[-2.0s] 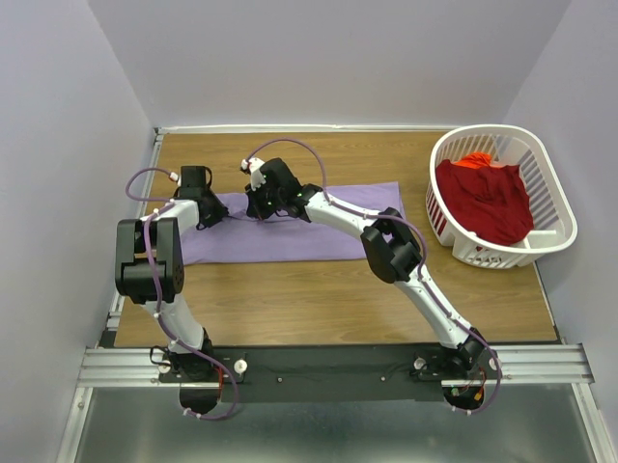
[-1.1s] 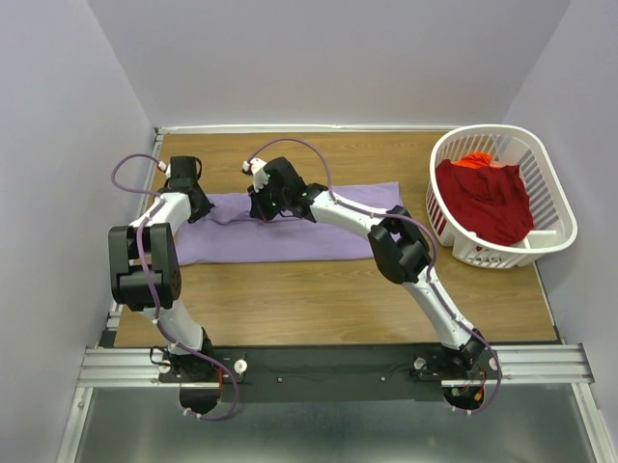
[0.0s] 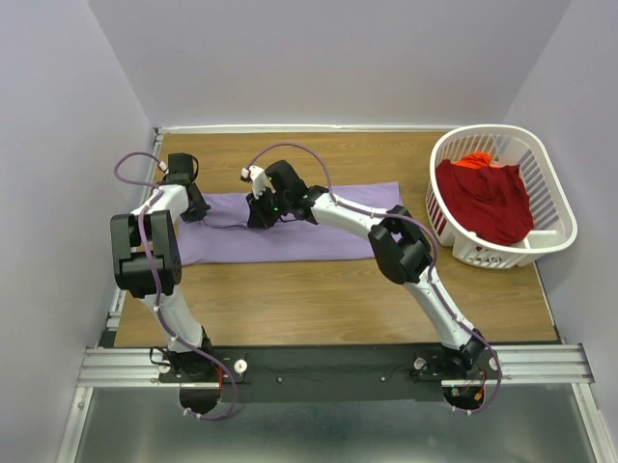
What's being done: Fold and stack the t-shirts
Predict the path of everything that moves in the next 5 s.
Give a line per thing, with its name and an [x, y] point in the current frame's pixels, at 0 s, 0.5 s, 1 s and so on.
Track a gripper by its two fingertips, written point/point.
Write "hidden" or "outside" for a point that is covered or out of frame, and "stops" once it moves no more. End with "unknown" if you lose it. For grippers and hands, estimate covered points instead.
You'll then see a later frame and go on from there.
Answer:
purple t-shirt: [292, 226] [292, 226] [292, 226] [292, 226] [298, 230] [309, 248] [313, 250] [317, 248] [329, 236] [338, 225] [339, 223]
robot's left gripper: [199, 218]/[199, 218] [197, 219]/[203, 216] [190, 212]/[198, 208] [217, 208]/[223, 205] [224, 212]/[229, 210] [274, 181]/[280, 181] [244, 137]/[260, 132] [200, 209]/[222, 202] [198, 210]/[220, 202] [205, 210]/[227, 204] [241, 222]/[261, 219]
robot's right gripper: [248, 226]/[249, 225] [249, 236]/[253, 231] [251, 239]/[255, 233] [303, 223]/[312, 217] [330, 248]/[340, 243] [296, 303]/[305, 297] [303, 231]/[313, 227] [277, 184]/[283, 183] [292, 173]/[299, 173] [330, 150]/[342, 154] [337, 176]/[352, 178]

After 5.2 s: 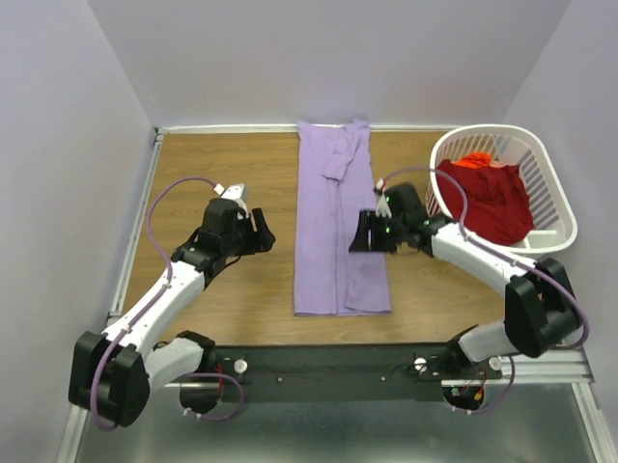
purple t-shirt: [339, 222] [339, 222] [339, 222] [339, 222] [339, 222] [336, 237] [330, 274] [330, 243] [329, 232] [328, 227] [328, 226]
robot's left gripper: [254, 239]/[274, 237] [277, 286]/[295, 285] [284, 302]/[302, 302] [287, 304]/[304, 304] [294, 305]/[303, 306] [304, 313]/[304, 313] [297, 367]/[297, 367] [296, 281]/[296, 281] [289, 241]/[289, 241] [287, 239]/[287, 239] [287, 235]/[287, 235]
robot's right gripper: [351, 247]/[367, 248] [378, 297]/[392, 300] [382, 304]/[393, 306] [385, 307]/[385, 307] [385, 307]/[385, 307] [379, 315]/[379, 315] [377, 352]/[377, 352] [379, 268]/[379, 268] [381, 232]/[381, 232] [374, 228]/[374, 228] [372, 230]/[375, 230]

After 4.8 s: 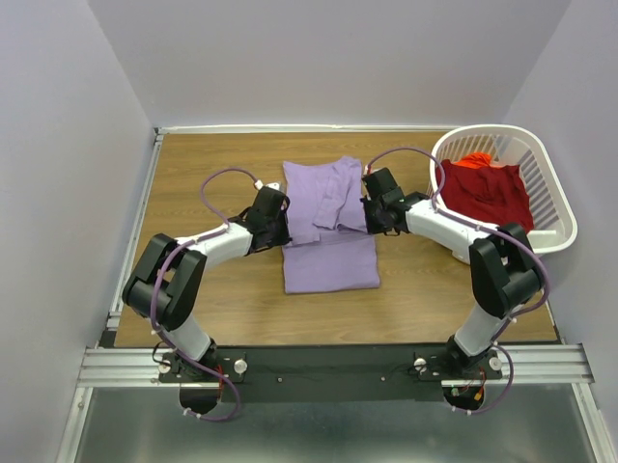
purple t-shirt: [328, 227] [327, 226] [327, 226] [325, 230] [323, 235] stops
robot's left gripper: [287, 237]/[287, 237] [278, 231]/[294, 229] [304, 261]/[308, 261] [307, 276]/[310, 276] [296, 293]/[300, 293] [290, 277]/[293, 276] [291, 292]/[295, 291] [296, 296]/[299, 295] stops
robot's right gripper: [373, 228]/[373, 228] [370, 230]/[379, 228] [331, 241]/[333, 241] [320, 250]/[320, 250] [310, 211]/[310, 211] [294, 253]/[296, 251] [292, 261]/[293, 260] [292, 231]/[295, 228] [317, 212]/[321, 209] [323, 257]/[326, 254] [339, 224]/[343, 221]

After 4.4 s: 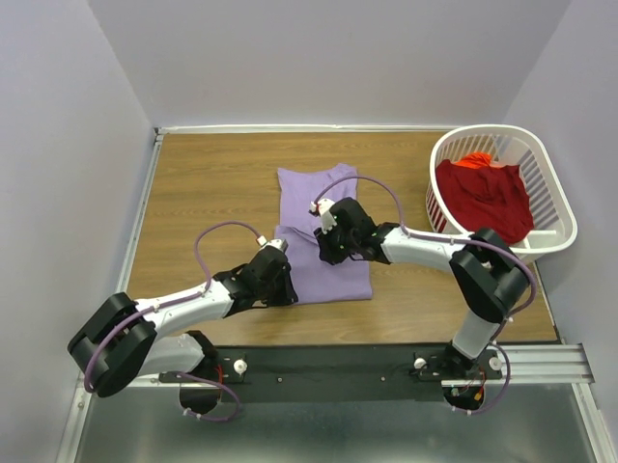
robot's left gripper: [294, 299]/[297, 299] [295, 299]/[298, 299] [296, 299]/[299, 299] [296, 299]/[299, 299] [296, 299]/[299, 299] [294, 294]/[297, 293] [286, 295]/[289, 295] [279, 288]/[286, 286] [259, 267]/[281, 261] [257, 266]/[280, 262] [262, 269]/[284, 266]
robot's right gripper: [321, 256]/[324, 253] [335, 236]/[339, 233] [340, 189]/[345, 186] [314, 256]/[316, 254] [328, 211]/[331, 210] [345, 216]/[348, 215] [357, 297]/[360, 298] [363, 275]/[370, 278] [374, 290]/[386, 292] [365, 293]/[376, 294] [370, 295]/[371, 295]

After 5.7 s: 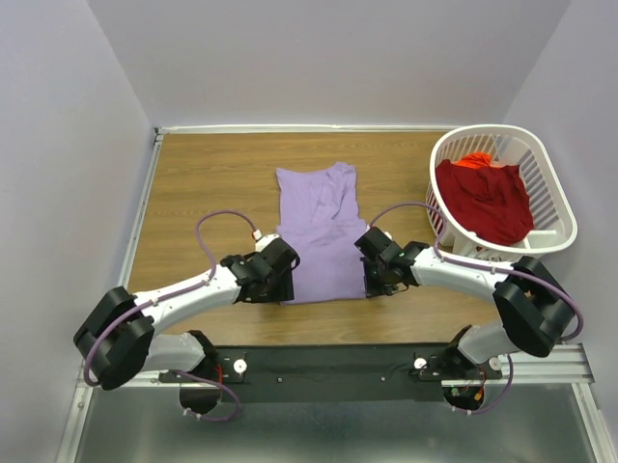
purple t-shirt: [323, 236] [323, 236] [323, 236] [318, 273] [322, 261] [323, 248] [320, 239] [318, 234] [317, 233] [316, 233] [313, 229]
robot's left gripper: [270, 297]/[289, 295] [272, 299]/[290, 297] [286, 298]/[286, 298] [295, 352]/[295, 352] [285, 285]/[285, 285] [278, 247]/[278, 247] [270, 225]/[270, 225] [272, 219]/[272, 219] [253, 219]/[270, 215] [275, 226]/[282, 224] [266, 205]/[276, 200]
robot's right gripper: [370, 294]/[370, 294] [370, 293]/[370, 293] [369, 293]/[369, 293] [368, 357]/[368, 357] [380, 279]/[380, 279] [377, 232]/[377, 232] [367, 203]/[367, 203] [361, 201]/[361, 201] [359, 192]/[369, 189] [334, 203]/[340, 202] [336, 195]/[342, 194]

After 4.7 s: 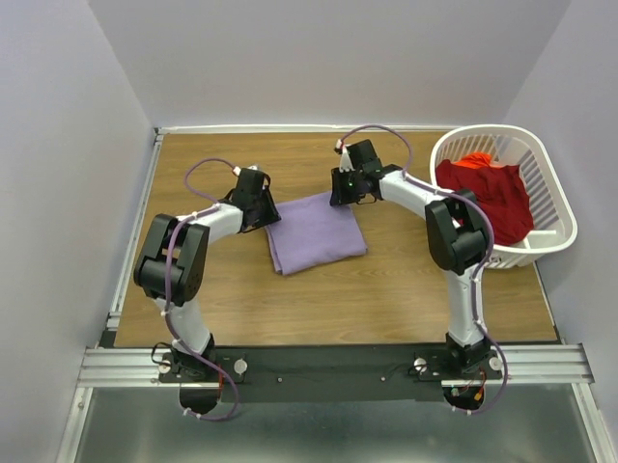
purple t-shirt: [316, 233] [311, 227] [307, 222] [307, 222] [307, 222] [307, 222] [306, 222] [281, 223] [232, 225] [212, 226] [194, 227]
robot's left gripper: [272, 219]/[278, 216] [265, 203]/[277, 198] [277, 251]/[281, 249] [244, 226]/[262, 219] [228, 225]/[250, 217] [247, 232]/[268, 227] [260, 229]/[276, 226] [264, 228]/[264, 228] [190, 237]/[190, 237] [157, 229]/[170, 226] [245, 211]/[260, 210]
robot's right gripper: [331, 203]/[337, 202] [337, 203]/[342, 202] [342, 253]/[346, 253] [319, 227]/[324, 227] [288, 248]/[292, 250] [300, 212]/[315, 210] [343, 236]/[368, 231] [349, 239]/[376, 232] [353, 240]/[380, 231] [353, 239]/[380, 229] [359, 239]/[387, 230]

